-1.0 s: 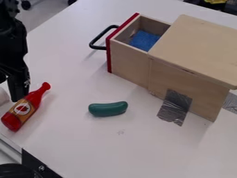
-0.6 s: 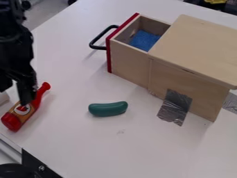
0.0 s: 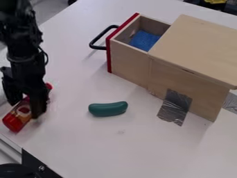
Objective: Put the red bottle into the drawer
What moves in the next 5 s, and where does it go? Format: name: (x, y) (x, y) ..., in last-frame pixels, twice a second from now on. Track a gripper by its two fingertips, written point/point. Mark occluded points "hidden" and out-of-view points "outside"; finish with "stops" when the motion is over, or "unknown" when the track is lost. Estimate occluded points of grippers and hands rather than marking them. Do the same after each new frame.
red ketchup bottle: (26, 109) (25, 109) (33, 76) (44, 35) (68, 5) (111, 15) (132, 23) (134, 23) (136, 23) (137, 22) (139, 21)
black robot gripper: (15, 103)/(39, 116) (10, 115)/(29, 126) (19, 83)/(36, 94) (31, 41)/(49, 51) (55, 10)/(73, 17) (95, 23)/(113, 29) (117, 32)/(136, 36) (120, 33)/(139, 36) (123, 35)/(142, 36) (123, 33)/(143, 35) (125, 32)/(144, 34)

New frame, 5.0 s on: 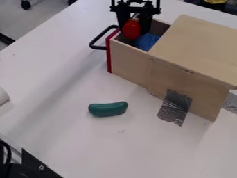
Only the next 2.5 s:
red ketchup bottle: (139, 21) (142, 31) stops
black robot gripper: (125, 32)/(144, 34) (125, 33)/(150, 35) (118, 29)/(145, 32) (96, 22)/(123, 27) (55, 50)/(78, 63) (41, 56)/(64, 69)

